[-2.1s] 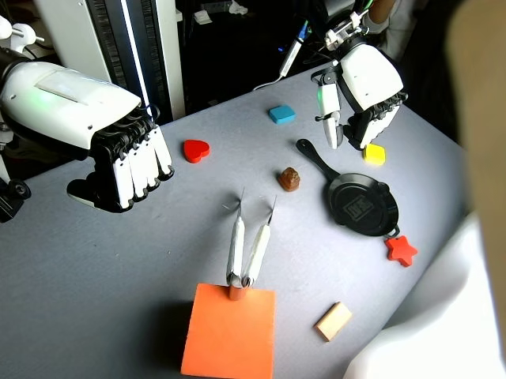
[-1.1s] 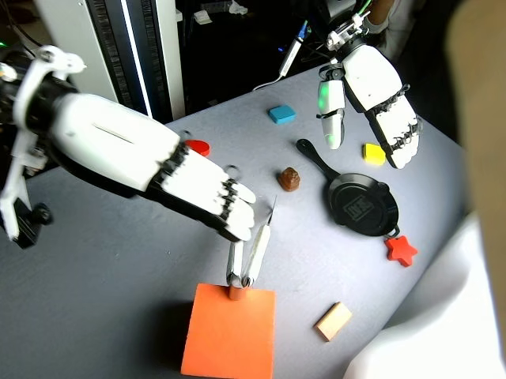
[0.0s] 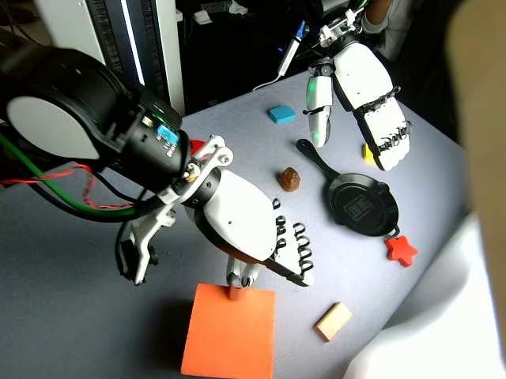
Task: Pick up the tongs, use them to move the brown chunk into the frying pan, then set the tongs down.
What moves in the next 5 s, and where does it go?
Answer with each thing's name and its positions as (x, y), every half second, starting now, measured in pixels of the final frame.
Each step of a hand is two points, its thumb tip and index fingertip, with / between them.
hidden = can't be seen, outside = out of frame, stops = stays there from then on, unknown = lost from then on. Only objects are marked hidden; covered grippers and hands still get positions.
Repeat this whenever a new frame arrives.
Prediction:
white-handled metal tongs: (249, 243) (249, 243) (249, 243) (248, 243) (247, 241) (247, 236) (249, 212) (250, 185) (254, 166) (258, 167) (260, 172)
left robot hand: (237, 245)/(304, 257) (237, 248)/(301, 262) (236, 252)/(298, 267) (236, 253)/(292, 269) (238, 249)/(283, 268) (240, 243)/(278, 264) (244, 218)/(283, 246) (245, 187)/(279, 224) (248, 165)/(272, 206) (251, 164)/(269, 202) (254, 169)/(271, 206)
right robot hand: (319, 145)/(385, 169) (321, 145)/(387, 167) (323, 145)/(389, 166) (325, 144)/(391, 164) (326, 142)/(391, 160) (328, 141)/(391, 157) (335, 136)/(395, 148) (343, 128)/(398, 132) (348, 122)/(399, 121) stops

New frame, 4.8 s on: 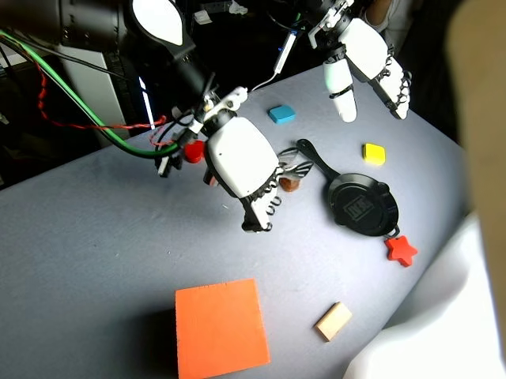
white-handled metal tongs: (259, 171) (261, 174) (261, 177) (259, 180) (254, 183) (249, 182) (251, 180) (294, 188) (328, 206) (333, 212) (323, 204)
brown chunk: (289, 179) (289, 179) (289, 179) (289, 178) (287, 176) (285, 173) (293, 175) (336, 182) (360, 193) (362, 200) (362, 205)
left robot hand: (253, 167)/(270, 205) (255, 171)/(273, 209) (255, 173)/(272, 210) (252, 176)/(269, 213) (248, 178)/(258, 215) (244, 176)/(242, 207) (245, 173)/(239, 202) (293, 183)/(287, 216) (328, 201)/(324, 237) (332, 206)/(336, 245) (320, 198)/(334, 241)
right robot hand: (349, 121)/(401, 118) (348, 122)/(400, 120) (347, 122)/(399, 121) (347, 122)/(399, 121) (346, 123)/(399, 122) (346, 124)/(399, 123) (346, 124)/(400, 124) (344, 127)/(400, 129) (343, 129)/(400, 131) stops

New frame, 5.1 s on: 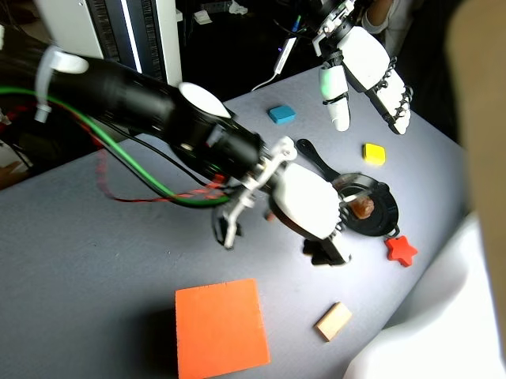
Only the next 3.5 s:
white-handled metal tongs: (318, 201) (271, 158) (244, 168) (241, 189) (244, 202) (245, 208) (241, 201) (239, 197)
left robot hand: (315, 194)/(332, 238) (266, 153)/(288, 194) (237, 163)/(251, 205) (231, 188)/(259, 221) (228, 195)/(272, 222) (216, 191)/(266, 217) (193, 189)/(228, 211) (164, 193)/(194, 209)
right robot hand: (342, 130)/(400, 133) (339, 131)/(396, 137) (334, 134)/(393, 143) (304, 142)/(369, 170) (293, 143)/(362, 177) (286, 139)/(354, 172) (280, 136)/(345, 171) (287, 139)/(332, 161)

